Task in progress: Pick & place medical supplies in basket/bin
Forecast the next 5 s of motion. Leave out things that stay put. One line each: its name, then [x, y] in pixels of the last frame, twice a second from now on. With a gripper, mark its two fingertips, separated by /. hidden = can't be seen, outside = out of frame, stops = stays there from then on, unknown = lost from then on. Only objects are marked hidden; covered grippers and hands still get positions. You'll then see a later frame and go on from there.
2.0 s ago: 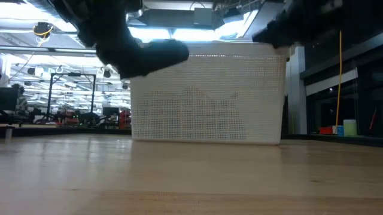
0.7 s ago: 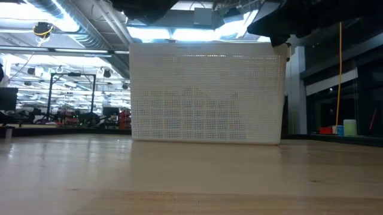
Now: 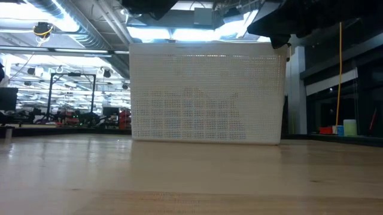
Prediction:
black rolled item: [159, 5] [181, 27] [185, 41] [188, 56] [191, 70] [193, 87] [195, 96] stops
robot's left gripper: [167, 10]/[168, 5] [176, 35]/[178, 34] [183, 53]/[184, 53] [186, 74]/[186, 75] [188, 77]/[186, 77] [190, 88]/[189, 90] [190, 100]/[188, 101] stops

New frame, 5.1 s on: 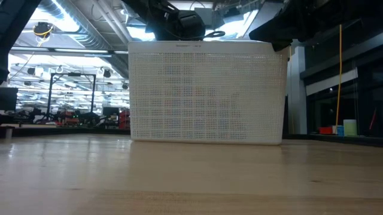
robot's left gripper: [192, 98]/[189, 101] [192, 97]/[188, 101] [193, 97]/[190, 100] [194, 96]/[188, 101] [195, 85]/[189, 89] [195, 60]/[188, 60] [179, 39]/[175, 34] [153, 31]/[152, 27] [129, 32]/[130, 27] [111, 42]/[111, 38] [107, 55]/[108, 52]
robot's right gripper: [251, 32]/[250, 33] [251, 32]/[250, 33] [251, 32]/[250, 33] [251, 32]/[250, 33] [251, 32]/[250, 33] [251, 32]/[250, 33] [251, 32]/[250, 33] [251, 32]/[250, 33] [250, 31]/[250, 31] [250, 29]/[249, 29] [249, 11]/[249, 11]

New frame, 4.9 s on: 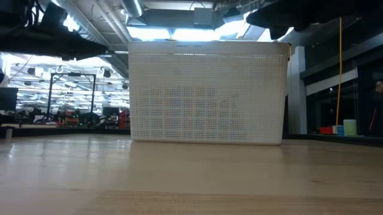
robot's left gripper: [106, 51]/[108, 48] [107, 58]/[109, 56] stops
robot's right gripper: [248, 16]/[247, 16] outside outside [333, 22]/[332, 23] [333, 28]/[332, 28] [333, 30]/[332, 31] [333, 30]/[332, 31] [335, 31]/[334, 31] stops

